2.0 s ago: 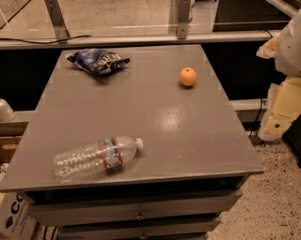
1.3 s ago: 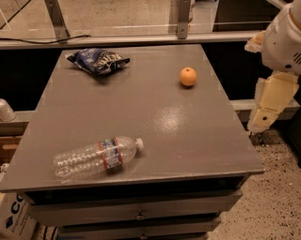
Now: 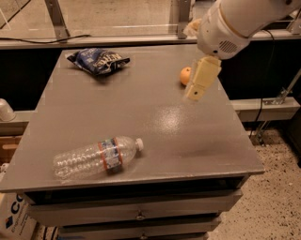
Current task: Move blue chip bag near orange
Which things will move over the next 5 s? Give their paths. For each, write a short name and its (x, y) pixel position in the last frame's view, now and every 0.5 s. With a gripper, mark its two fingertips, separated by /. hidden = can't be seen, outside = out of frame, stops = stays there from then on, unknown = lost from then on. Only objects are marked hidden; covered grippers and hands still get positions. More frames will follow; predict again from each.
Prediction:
robot gripper: (189, 101)/(184, 32) (165, 94)/(166, 28) (142, 90)/(149, 27) (130, 92)/(137, 31) (126, 92)/(134, 33) (119, 86)/(131, 35) (114, 80)/(126, 38) (109, 81)/(121, 41) (103, 82)/(116, 44) (99, 79)/(111, 47) (97, 71)/(106, 49)

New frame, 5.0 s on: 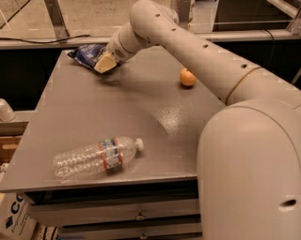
blue chip bag: (96, 58) (97, 54) (99, 52) (102, 49) (114, 46) (130, 45) (144, 45) (155, 47) (166, 49) (174, 50) (181, 52)
robot gripper: (97, 71)/(106, 49) (102, 62)/(106, 51) (106, 57)/(108, 49) (111, 48)/(112, 43) (125, 38)/(127, 34) (143, 32)/(145, 29) (159, 32)/(161, 29) (172, 35)/(174, 32) (183, 40)/(185, 36) (193, 44)/(195, 41) (201, 49)/(203, 46)

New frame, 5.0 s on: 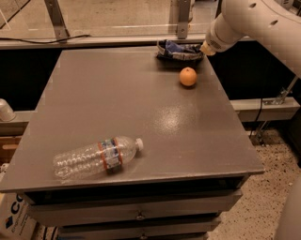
blue chip bag: (181, 52) (183, 55) (185, 59) (187, 63) stops
orange: (188, 77) (188, 77) (188, 77) (188, 77) (186, 78) (187, 79) (182, 80) (176, 77) (171, 75) (170, 75) (170, 77)
robot gripper: (201, 49)/(203, 46) (202, 56)/(204, 53) (203, 64)/(205, 60) (204, 70)/(206, 66) (203, 76)/(206, 71) (199, 77)/(204, 66) (193, 86)/(203, 55) (194, 91)/(204, 53) (195, 96)/(206, 51) (203, 84)/(214, 37) (221, 64)/(230, 13)

